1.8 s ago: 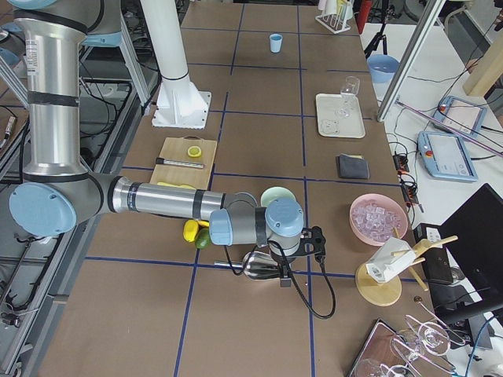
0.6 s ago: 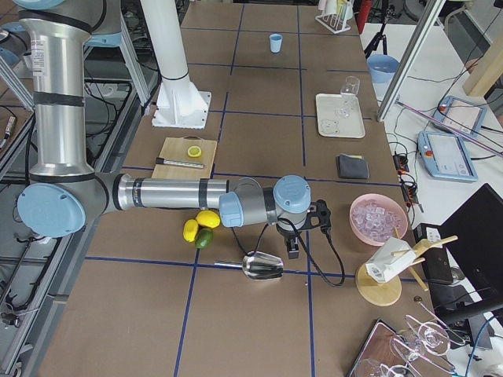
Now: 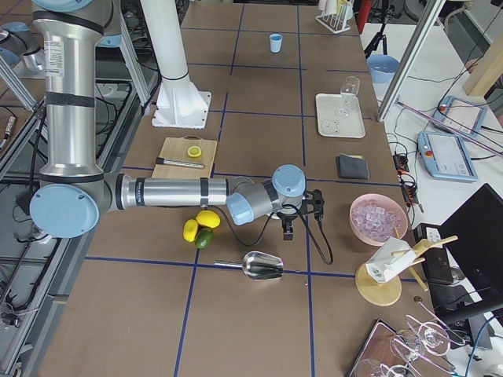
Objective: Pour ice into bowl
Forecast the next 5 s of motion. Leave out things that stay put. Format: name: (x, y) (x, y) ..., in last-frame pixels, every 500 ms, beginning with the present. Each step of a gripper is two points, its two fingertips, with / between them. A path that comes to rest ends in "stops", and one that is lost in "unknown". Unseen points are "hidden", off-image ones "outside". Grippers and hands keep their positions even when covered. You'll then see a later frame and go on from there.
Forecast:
pale green bowl: (278, 203) (278, 203) (278, 203) (277, 202) (279, 194) (285, 170) (286, 134) (281, 116) (274, 103) (269, 93) (268, 93)
robot's left gripper: outside/(291, 4) outside outside outside outside/(283, 4) (278, 4)/(276, 12) (270, 12)/(269, 20) (261, 29)/(262, 36) (265, 36)/(265, 44) (269, 38)/(270, 46) (271, 42)/(272, 51)
robot's right gripper: (286, 209)/(287, 234) (281, 203)/(281, 225) (277, 205)/(277, 226) (276, 214)/(276, 220) (275, 209)/(275, 210) (285, 180)/(285, 181) (282, 141)/(282, 142) (275, 120)/(275, 121) (265, 106)/(265, 107) (262, 102)/(262, 103) (261, 101)/(261, 102)

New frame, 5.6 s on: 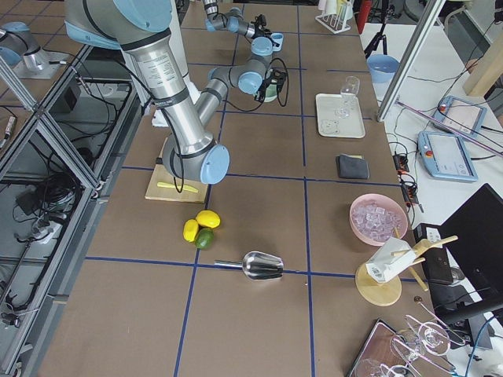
light blue cup: (277, 42) (282, 34) (288, 25) (291, 20) (291, 20) (288, 26) (284, 34) (279, 43) (277, 50) (275, 57) (273, 63)
robot's left gripper: (276, 38)/(278, 46) (279, 40)/(281, 48) (292, 22)/(292, 30) (295, 19)/(294, 27) (295, 19)/(295, 27) (295, 21)/(294, 30) (291, 31)/(289, 41) (285, 41)/(282, 51) (279, 50)/(277, 58) (277, 60)/(274, 71) (278, 57)/(275, 70)
robot's right gripper: (261, 101)/(261, 102) (261, 101)/(261, 102) (260, 98)/(260, 99) (263, 96)/(263, 96) (266, 93)/(265, 96) (274, 80)/(270, 93) (274, 87)/(270, 102) (274, 99)/(271, 115) (273, 105)/(271, 121) (272, 111)/(270, 127) (271, 112)/(269, 129)

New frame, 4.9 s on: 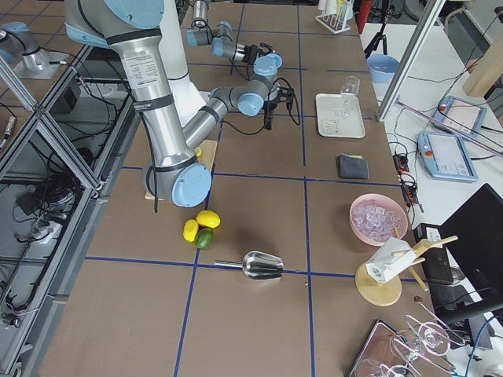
light blue cup: (273, 64) (273, 62) (273, 61) (273, 60) (273, 59) (273, 56) (273, 51) (270, 42) (271, 39) (274, 38) (277, 37)
robot's left gripper: (278, 58)/(275, 70) (280, 55)/(277, 67) (280, 57)/(277, 67) (281, 56)/(278, 64) (281, 56)/(278, 63) (281, 55)/(278, 62) (280, 46)/(276, 55) (278, 41)/(273, 53) (277, 39)/(272, 51) (275, 45)/(271, 53) (282, 38)/(281, 46)
robot's right gripper: (271, 113)/(269, 129) (272, 111)/(270, 128) (273, 111)/(271, 128) (273, 111)/(271, 128) (273, 111)/(271, 128) (273, 111)/(271, 128) (274, 110)/(271, 127) (274, 109)/(272, 125) (274, 106)/(272, 123) (274, 102)/(272, 119) (274, 95)/(271, 111)

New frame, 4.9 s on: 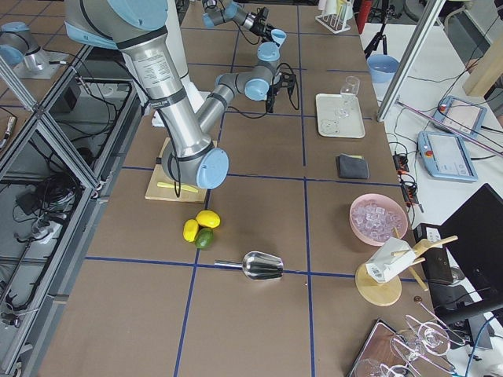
pale green bowl: (267, 89) (267, 89) (267, 89) (267, 89) (268, 89) (268, 89) (271, 82) (277, 80) (279, 85) (280, 94) (280, 102)
robot's left gripper: (280, 40)/(278, 48) (287, 31)/(287, 38) (286, 30)/(287, 37) (286, 31)/(287, 37) (285, 31)/(287, 37) (285, 31)/(286, 36) (285, 31)/(287, 36) (286, 29)/(288, 34) (281, 34)/(284, 39) (278, 38)/(280, 43) (276, 37)/(279, 44)
robot's right gripper: (274, 96)/(271, 112) (273, 90)/(270, 105) (268, 87)/(265, 101) (266, 92)/(264, 103) (266, 96)/(265, 101) (266, 98)/(266, 99) (269, 91)/(269, 91) (275, 87)/(275, 87) (278, 96)/(278, 97) (280, 106)/(280, 107) (280, 113)/(280, 113)

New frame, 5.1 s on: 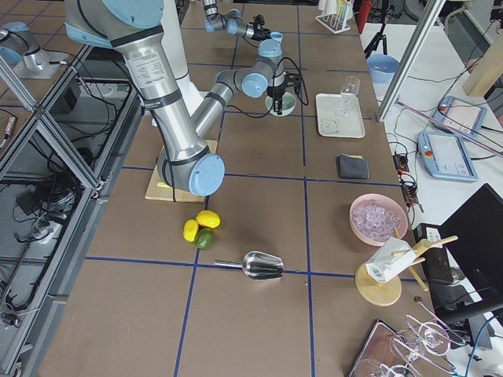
pale green bowl: (281, 104) (276, 119) (272, 135) (269, 154) (266, 177) (264, 201) (263, 209) (263, 209) (263, 209) hidden hidden
robot's left gripper: (276, 36)/(279, 44) (276, 31)/(278, 40) (278, 24)/(279, 33) (287, 12)/(287, 23) (291, 13)/(290, 24) (291, 14)/(290, 25) (300, 5)/(297, 17) outside/(302, 6) outside/(294, 0) outside outside
robot's right gripper: (280, 114)/(280, 114) (277, 125)/(277, 125) (272, 139)/(272, 139) (268, 169)/(268, 169) (267, 210)/(267, 211) (265, 215)/(267, 226) (274, 222)/(281, 243) (268, 221)/(275, 247) (264, 222)/(271, 249) (265, 220)/(272, 246) (262, 225)/(267, 253)

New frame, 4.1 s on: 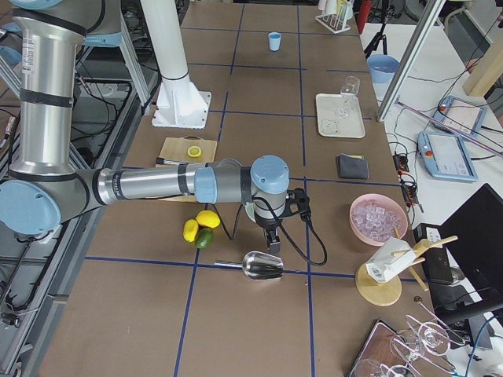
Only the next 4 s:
robot's right gripper: (265, 221)/(271, 248) (265, 220)/(271, 247) (262, 226)/(266, 254) (263, 231)/(266, 259) (265, 230)/(269, 258) (270, 227)/(275, 254) (275, 228)/(281, 255) (281, 232)/(286, 259) (285, 232)/(291, 260)

